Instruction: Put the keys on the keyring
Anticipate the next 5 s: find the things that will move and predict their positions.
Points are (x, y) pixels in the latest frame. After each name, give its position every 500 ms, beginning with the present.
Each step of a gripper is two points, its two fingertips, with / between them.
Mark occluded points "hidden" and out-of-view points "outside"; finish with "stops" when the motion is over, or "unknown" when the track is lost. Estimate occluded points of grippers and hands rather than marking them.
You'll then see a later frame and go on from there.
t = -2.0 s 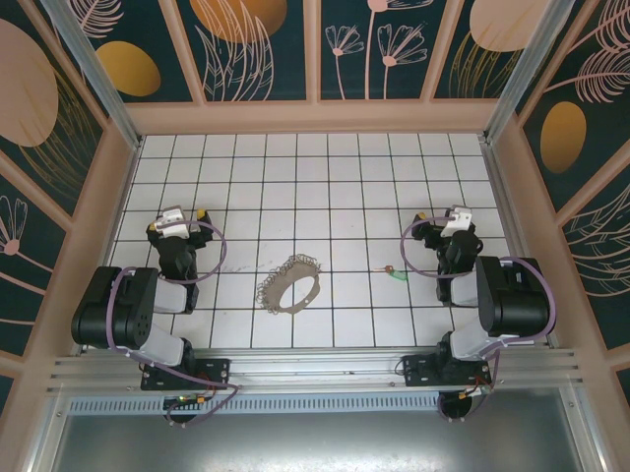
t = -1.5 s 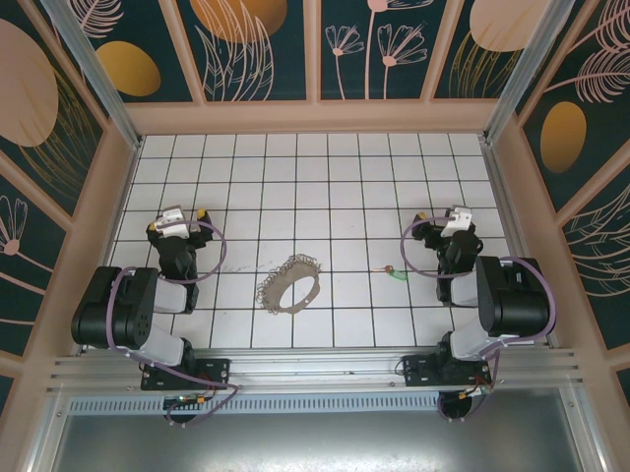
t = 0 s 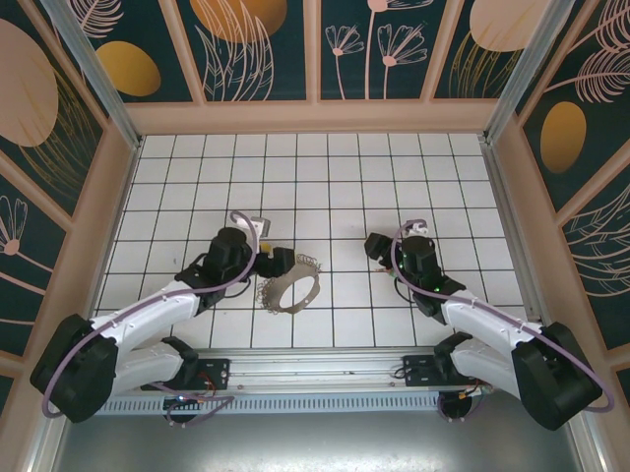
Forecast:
large metal keyring: (289, 284) (289, 284) (289, 284) (289, 284) (290, 284) (297, 280) (314, 269) (321, 262) (328, 254) (343, 247) (336, 251)
robot's left gripper: (271, 247)/(293, 252) (301, 268)/(315, 274) (310, 268)/(318, 272) (309, 272)/(317, 276) (313, 273)/(316, 274) (317, 265)/(317, 265) (323, 246)/(323, 246) (330, 231)/(330, 231) (334, 229)/(334, 229) stops
robot's right gripper: (372, 236)/(393, 245) (374, 235)/(397, 245) (369, 234)/(391, 244) (369, 234)/(391, 244) (368, 234)/(391, 244) (361, 233)/(386, 243) (352, 231)/(365, 230) (347, 219)/(351, 215) (342, 224)/(346, 217) (339, 226)/(342, 221) (340, 225)/(340, 225)

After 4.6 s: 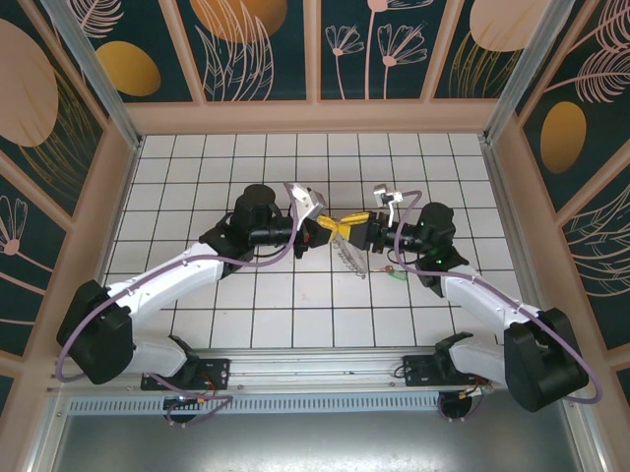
large metal keyring: (348, 246) (334, 253) (340, 234) (341, 218) (336, 224) (328, 222) stops
robot's left gripper: (338, 229)/(338, 229) (336, 230)/(336, 230) (310, 196)/(324, 214) (321, 197)/(328, 210) (318, 189)/(321, 199) (321, 193)/(323, 202) (321, 191)/(323, 200) (323, 193)/(325, 200) (321, 189)/(323, 197) stops
robot's right gripper: (339, 226)/(341, 221) (340, 225)/(340, 225) (343, 210)/(343, 210) (346, 190)/(346, 190) (342, 191)/(342, 191) (336, 192)/(336, 191) (334, 191)/(334, 191) (330, 192)/(330, 192) stops

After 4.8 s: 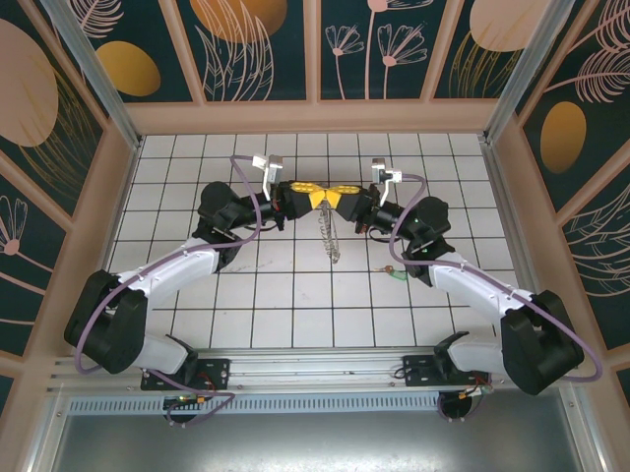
robot's left gripper: (323, 193)/(323, 193) (323, 192)/(324, 194) (323, 193)/(323, 193) (320, 194)/(320, 194) (316, 192)/(316, 192) (323, 194)/(323, 194) (325, 197)/(325, 197) (326, 198)/(326, 198) (326, 196)/(326, 197) (327, 196)/(327, 196) (315, 169)/(326, 188)
robot's right gripper: (328, 192)/(328, 192) (328, 191)/(328, 191) (327, 191)/(327, 191) (351, 182)/(357, 172) (356, 193)/(363, 188) (339, 200)/(342, 194) (334, 203)/(336, 198) (332, 199)/(333, 197) (332, 197)/(333, 197) (332, 199)/(332, 198) (339, 195)/(339, 195)

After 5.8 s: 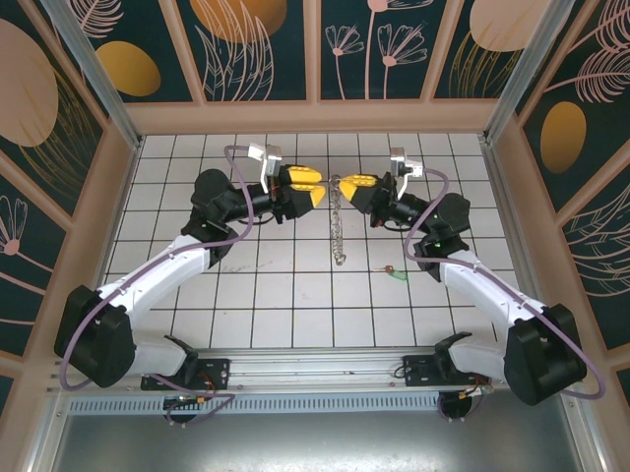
large metal keyring: (337, 219) (334, 217) (331, 215) (328, 213) (333, 213) (329, 211) (337, 208) (334, 204) (328, 201) (322, 197) (311, 207)
robot's left gripper: (320, 177)/(323, 189) (322, 174)/(322, 183) (322, 174)/(321, 183) (324, 175)/(324, 183) (326, 177)/(325, 182) (327, 178)/(327, 180) (333, 178)/(333, 178) (330, 170)/(330, 170) (326, 173)/(326, 173) (316, 169)/(316, 169) (306, 175)/(306, 175)
robot's right gripper: (343, 182)/(343, 182) (343, 175)/(343, 175) (336, 178)/(336, 178) (336, 178)/(336, 178) (333, 177)/(333, 177) (331, 177)/(331, 177) (368, 165)/(374, 155) (374, 191)/(385, 191) (377, 202)/(389, 206) (392, 228)/(404, 236) (388, 262)/(396, 266)

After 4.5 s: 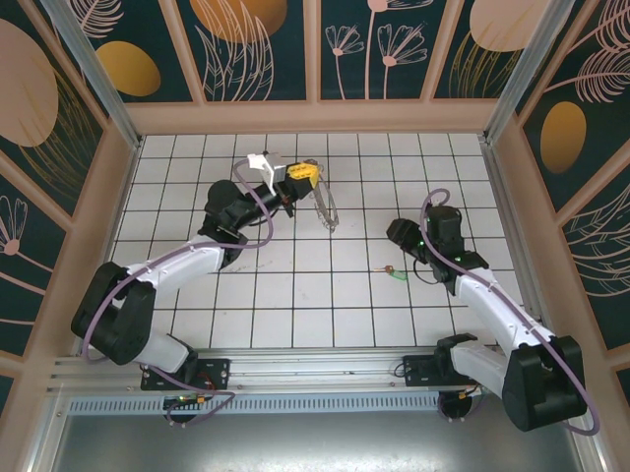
large metal keyring: (322, 197) (311, 207) (310, 207) (309, 206) (309, 206) (310, 208) (319, 214) (330, 215) (341, 217) stops
key with green tag: (392, 271) (392, 271) (391, 272) (390, 272) (388, 271) (383, 261) (368, 223) (361, 210) (353, 202) (349, 197) (348, 196)
robot's left gripper: (316, 170)/(316, 170) (306, 174)/(306, 175) (305, 180)/(305, 180) (306, 181)/(306, 181) (306, 182)/(306, 182) (306, 183)/(306, 183) (317, 184)/(317, 184) (330, 186)/(330, 186) (339, 187)/(339, 187) stops
robot's right gripper: (392, 228)/(404, 235) (388, 261)/(396, 266) (389, 265)/(396, 268) (390, 268)/(395, 270) (393, 268)/(393, 268) (382, 246)/(382, 246) (370, 212)/(370, 212) (366, 197)/(366, 196) (355, 191)/(355, 191) (352, 186)/(352, 186) (349, 184)/(349, 184)

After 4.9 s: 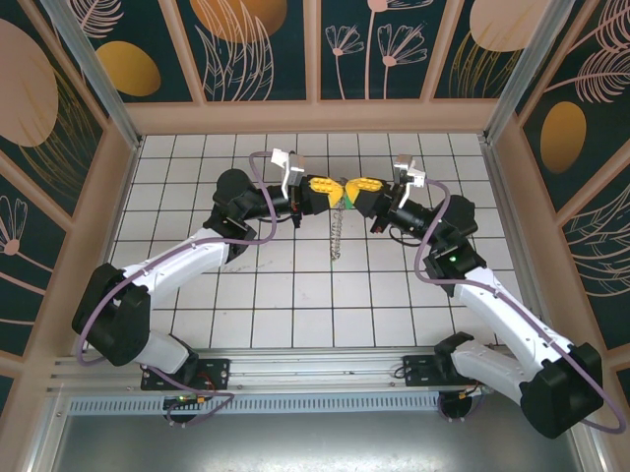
large metal keyring: (339, 218) (340, 218) (341, 218) (341, 217) (341, 213) (339, 212) (337, 213) (335, 213) (333, 210) (341, 210) (336, 206)
robot's left gripper: (342, 191)/(342, 191) (341, 190)/(341, 190) (341, 189)/(341, 189) (341, 188)/(341, 188) (339, 181)/(339, 181) (337, 180)/(337, 180) (339, 181)/(339, 181) (338, 179)/(338, 179) (338, 179)/(338, 179) stops
robot's right gripper: (349, 184)/(349, 184) (353, 182)/(353, 182) (354, 185)/(354, 185) (353, 190)/(353, 190) (370, 191)/(376, 182) (361, 190)/(366, 181) (352, 190)/(355, 181) (348, 188)/(349, 187) (347, 190)/(347, 190) (352, 199)/(355, 193) (349, 180)/(352, 173)

